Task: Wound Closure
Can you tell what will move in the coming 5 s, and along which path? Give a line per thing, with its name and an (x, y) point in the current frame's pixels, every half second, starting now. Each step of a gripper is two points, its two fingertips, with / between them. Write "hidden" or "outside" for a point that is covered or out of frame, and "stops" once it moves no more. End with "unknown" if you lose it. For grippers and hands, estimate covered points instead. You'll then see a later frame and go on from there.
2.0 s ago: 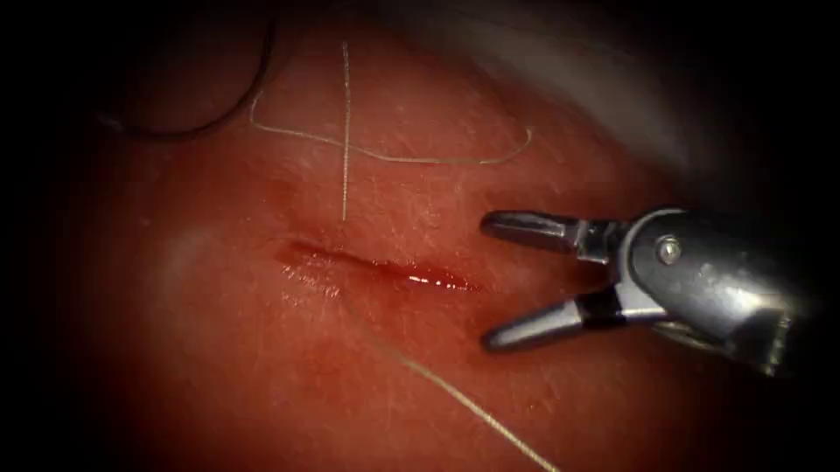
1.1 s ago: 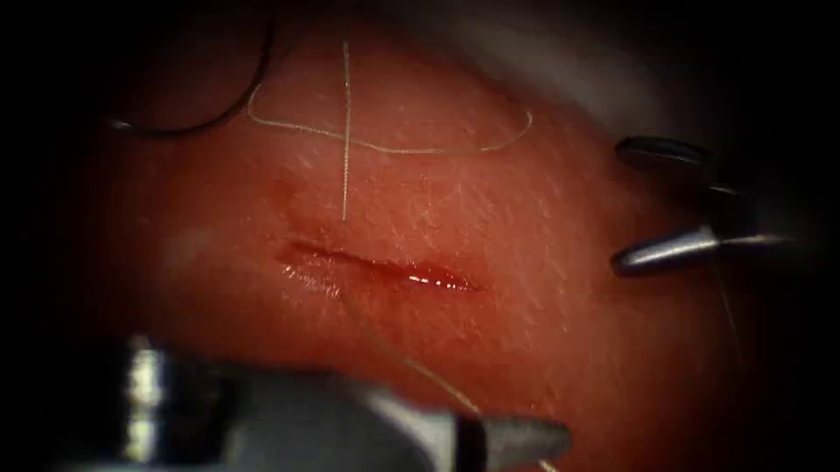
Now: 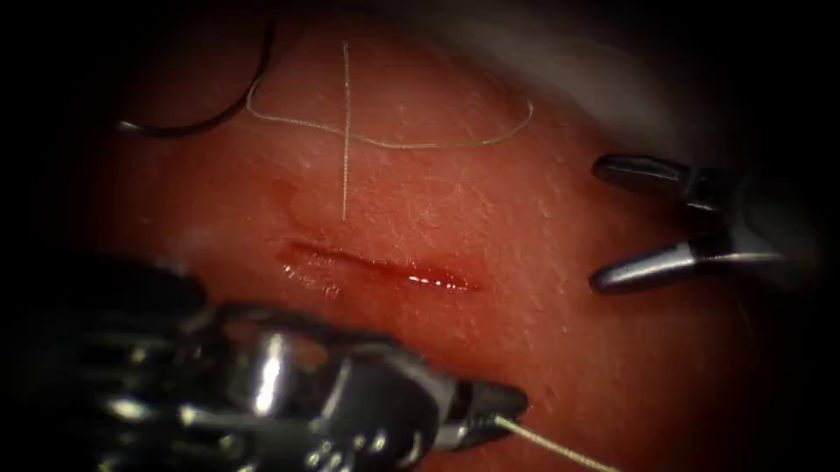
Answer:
pale suture thread: (409, 210) (381, 197) (381, 192) (381, 188) (381, 184) (401, 204) (421, 224) (433, 238) (433, 239) (433, 237) (401, 244)
left gripper: (526, 397)/(520, 414) (388, 416)/(382, 431) (369, 418)/(362, 434) (349, 420)/(343, 437) (329, 422)/(323, 439) (385, 380)/(369, 433) (441, 338)/(415, 426) (529, 339)/(499, 448) (548, 339)/(522, 430) (542, 355)/(533, 387) outside
right gripper: (593, 167)/(591, 282) (406, 216)/(408, 340) (345, 253)/(349, 342) (285, 291)/(289, 344) (224, 328)/(230, 346) (275, 272)/(278, 289) (325, 216)/(327, 231) (350, 180)/(351, 192) (340, 179)/(342, 192) (338, 181)/(339, 193) (348, 199)/(349, 212)

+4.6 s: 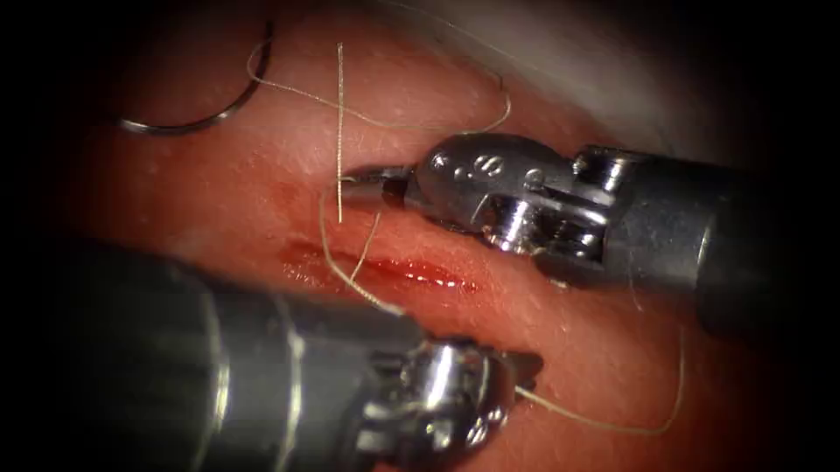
pale suture thread: (433, 236) (393, 246) (352, 255) (333, 259) (341, 254) (352, 245) (364, 237) (393, 242) (396, 256) (379, 265) (352, 248)
left gripper: (541, 359)/(535, 378) outside outside outside outside outside (154, 269)/(153, 284) (261, 286)/(259, 299) (290, 331)/(287, 345) (239, 322)/(236, 341) (202, 203)/(199, 224)
right gripper: (337, 181)/(339, 193) (350, 203)/(351, 217) (364, 225)/(364, 240) (359, 227)/(360, 285) (340, 191)/(340, 275) (319, 161)/(315, 185) (305, 195)/(304, 212) (268, 197)/(265, 216) (236, 186)/(233, 215) (256, 167)/(247, 248) (260, 182)/(247, 276)

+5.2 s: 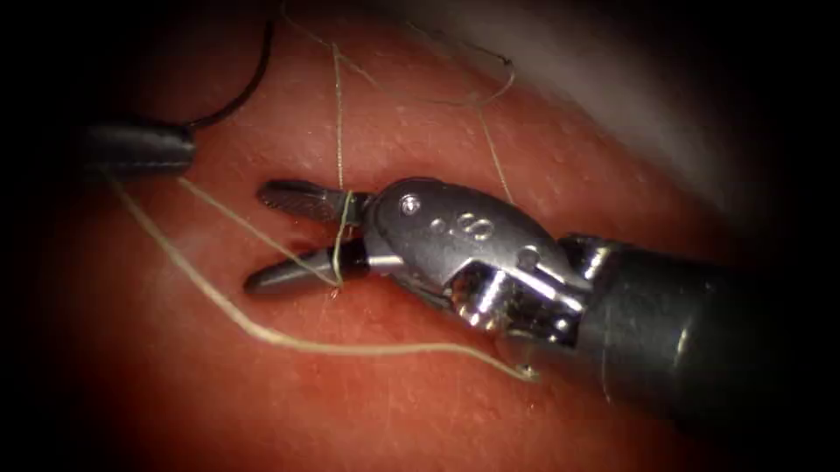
pale suture thread: (341, 236) (363, 203) (382, 197) (392, 182) (404, 178) (396, 220) (407, 228) (417, 235) (422, 239) (420, 233) (417, 231)
left gripper: (193, 139)/(190, 160) (284, 73)/(279, 91) (345, 68)/(341, 83) (334, 135)/(330, 149) (291, 176)/(287, 191) (253, 203)/(251, 216) (313, 239)/(310, 253) (365, 273)/(361, 288) (376, 281)/(373, 297) (375, 264)/(371, 280) (358, 255)/(355, 271)
right gripper: (257, 193)/(244, 287) (242, 216)/(232, 311) (230, 233)/(223, 328) (235, 217)/(233, 305) (261, 174)/(261, 250) (272, 176)/(268, 253) (289, 165)/(278, 233) (312, 150)/(290, 218) (349, 128)/(307, 205) (367, 115)/(317, 175) (349, 111)/(306, 159)

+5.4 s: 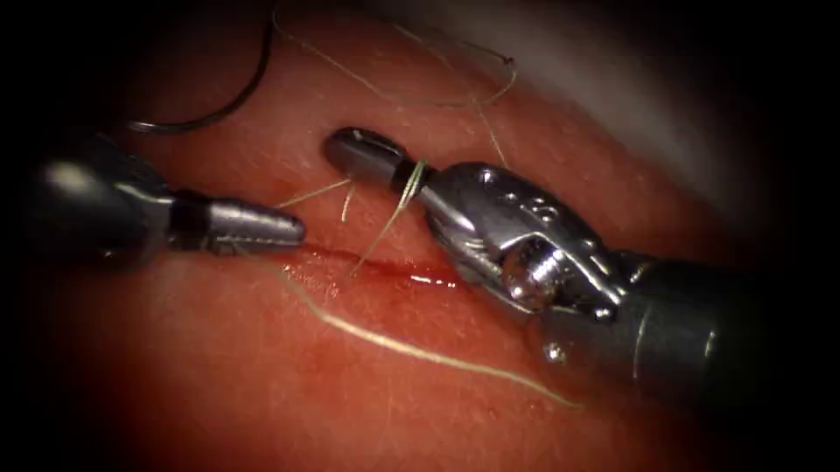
pale suture thread: (407, 231) (397, 217) (388, 204) (378, 190) (371, 182) (368, 181) (363, 183) (356, 194) (321, 230) (327, 243) (337, 255)
left gripper: (304, 228)/(302, 243) outside outside outside outside outside outside outside (285, 9)/(281, 22) (251, 198)/(246, 227) (268, 296)/(262, 323)
right gripper: (333, 134)/(324, 149) (332, 205)/(324, 220) (332, 276)/(323, 291) (331, 347)/(323, 362) (321, 376)/(313, 393) (301, 392)/(293, 408) (286, 405)/(278, 422) (301, 377)/(296, 390) (380, 356)/(376, 370) (362, 231)/(348, 277) (315, 186)/(305, 227)

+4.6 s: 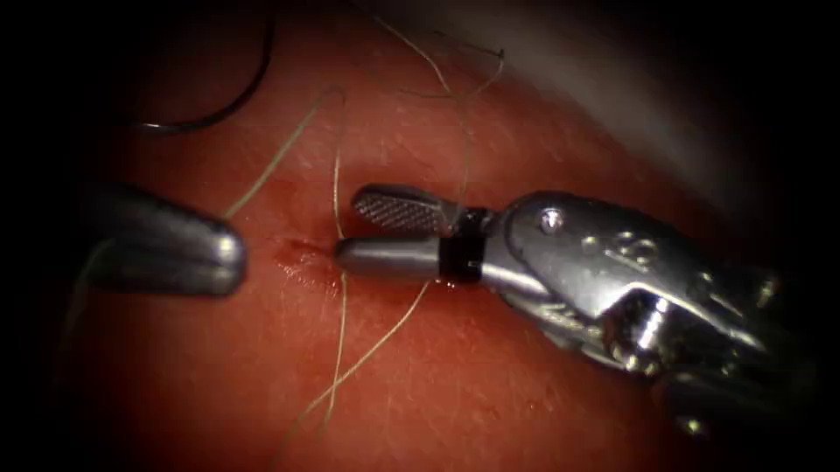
pale suture thread: (331, 244) (339, 258) (346, 273) (344, 274) (342, 275) (341, 282) (343, 275) (347, 270) (351, 266) (354, 262) (373, 252)
left gripper: (243, 245)/(238, 278) (274, 309)/(268, 334) (304, 372)/(298, 391) (298, 335)/(293, 353) (291, 298)/(288, 314) (293, 285)/(290, 300) (293, 288)/(290, 304) (290, 290)/(288, 306) (288, 291)/(285, 307) (286, 291)/(283, 307) (269, 363)/(265, 382)
right gripper: (353, 201)/(336, 254) (306, 182)/(297, 220) (259, 164)/(257, 186) (291, 232)/(295, 254) (323, 301)/(334, 322) (314, 355)/(360, 402) (306, 411)/(359, 458) (299, 420)/(349, 464) (299, 413)/(336, 447) (311, 403)/(323, 416) (316, 334)/(327, 350)

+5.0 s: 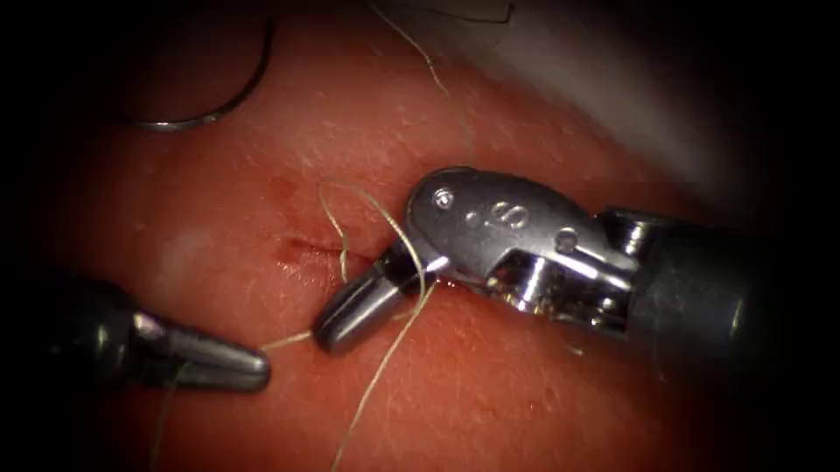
pale suture thread: (373, 252) (375, 264) (374, 266) (373, 262) (367, 260) (370, 257) (346, 260) (315, 283) (328, 265) (344, 249) (349, 252)
left gripper: (269, 363)/(265, 382) outside outside outside outside outside outside outside outside (222, 334)/(214, 366) (218, 325)/(211, 358)
right gripper: (316, 334)/(327, 350) (322, 243)/(331, 262) (328, 191)/(336, 209) (333, 155)/(341, 172) (310, 135)/(316, 152) (335, 127)/(340, 143) (382, 56)/(383, 135) (312, 105)/(311, 153) (461, 26)/(453, 98) (490, 80)/(485, 170) (349, 147)/(343, 194)

